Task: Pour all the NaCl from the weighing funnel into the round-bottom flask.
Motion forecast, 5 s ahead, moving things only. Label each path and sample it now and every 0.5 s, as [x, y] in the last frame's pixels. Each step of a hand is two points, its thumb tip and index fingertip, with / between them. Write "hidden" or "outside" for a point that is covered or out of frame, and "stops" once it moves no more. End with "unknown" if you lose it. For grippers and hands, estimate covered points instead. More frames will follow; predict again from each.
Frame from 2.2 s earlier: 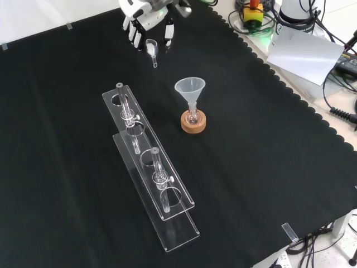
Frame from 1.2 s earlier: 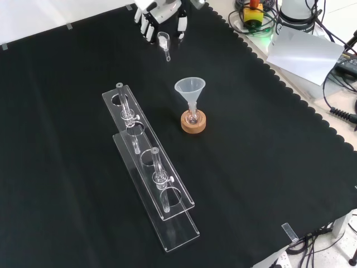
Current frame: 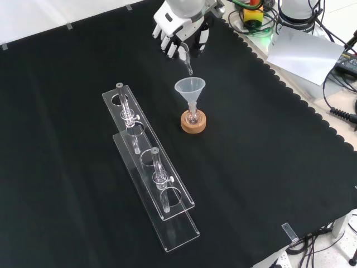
clear glass weighing funnel: [185, 56] [184, 60] [184, 64] [184, 65] [184, 65] [185, 65] [186, 67] [187, 68] [188, 69] [190, 69] [192, 70]
white five-fingered robot hand: [199, 54]/[175, 58] [198, 57]/[174, 61] [198, 59]/[173, 65] [198, 60]/[173, 67] [198, 59]/[174, 67] [198, 59]/[175, 67] stops

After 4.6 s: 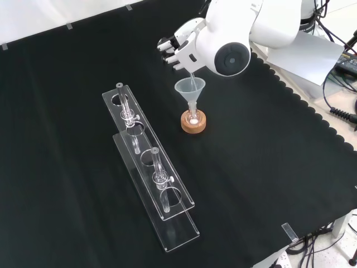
clear glass weighing funnel: [191, 69] [192, 70] [193, 70] [194, 70] [195, 71] [196, 71] [196, 72] [196, 72] [193, 68] [190, 64] [187, 61]
white five-fingered robot hand: [201, 59]/[177, 68] [202, 60]/[177, 69] [202, 60]/[177, 70] [204, 61]/[178, 70] [205, 61]/[180, 71] [205, 62]/[182, 72] [206, 63]/[183, 73] [206, 63]/[183, 73] [204, 60]/[181, 70] [202, 57]/[179, 68] [201, 54]/[177, 65]

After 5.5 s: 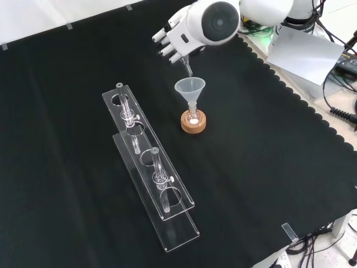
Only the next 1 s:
white five-fingered robot hand: [199, 52]/[173, 61] [196, 51]/[171, 59] [194, 49]/[168, 56]

